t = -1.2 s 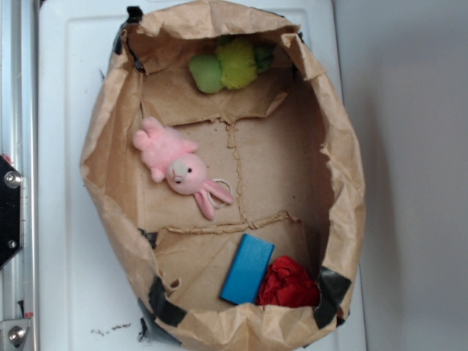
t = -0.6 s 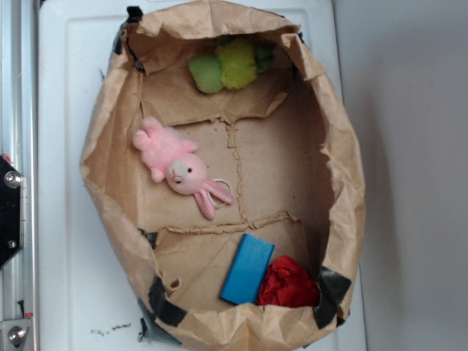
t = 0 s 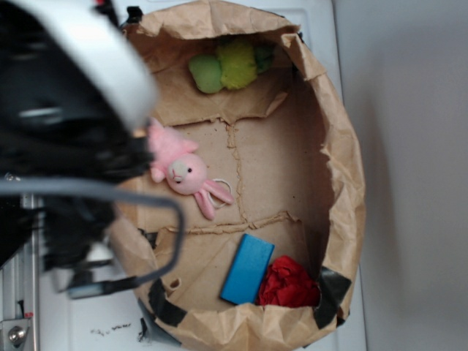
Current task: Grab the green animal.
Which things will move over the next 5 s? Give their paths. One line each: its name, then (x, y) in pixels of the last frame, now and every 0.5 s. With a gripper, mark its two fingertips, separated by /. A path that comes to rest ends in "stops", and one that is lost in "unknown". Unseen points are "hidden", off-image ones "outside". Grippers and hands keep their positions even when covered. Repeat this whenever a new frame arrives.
green plush animal: (230, 66) hidden hidden hidden hidden hidden (230, 66) (235, 67) (242, 68) stops
black robot gripper: (91, 252)/(88, 128) (206, 214)/(207, 103) (211, 207)/(212, 99) (208, 207)/(207, 104) (231, 186)/(230, 88) (230, 164)/(231, 62) (228, 143)/(233, 37) (237, 130)/(234, 37) (256, 117)/(246, 39) (259, 106)/(249, 47) (254, 93)/(248, 60)

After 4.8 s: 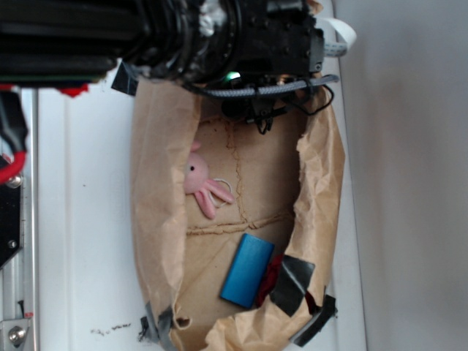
green plush animal: (247, 69) (234, 81) (211, 105) (212, 102) (212, 101) (212, 101) (211, 100) (208, 99) (206, 98) (202, 106) (206, 112)
black robot gripper: (257, 94)/(251, 57) (244, 101)/(239, 70) (227, 128)/(222, 100) (233, 134)/(229, 111) (231, 149)/(227, 95) (232, 156)/(227, 65) (228, 148)/(225, 63) (219, 143)/(217, 67) (216, 133)/(214, 75) (213, 139)/(208, 82) (221, 146)/(213, 87)

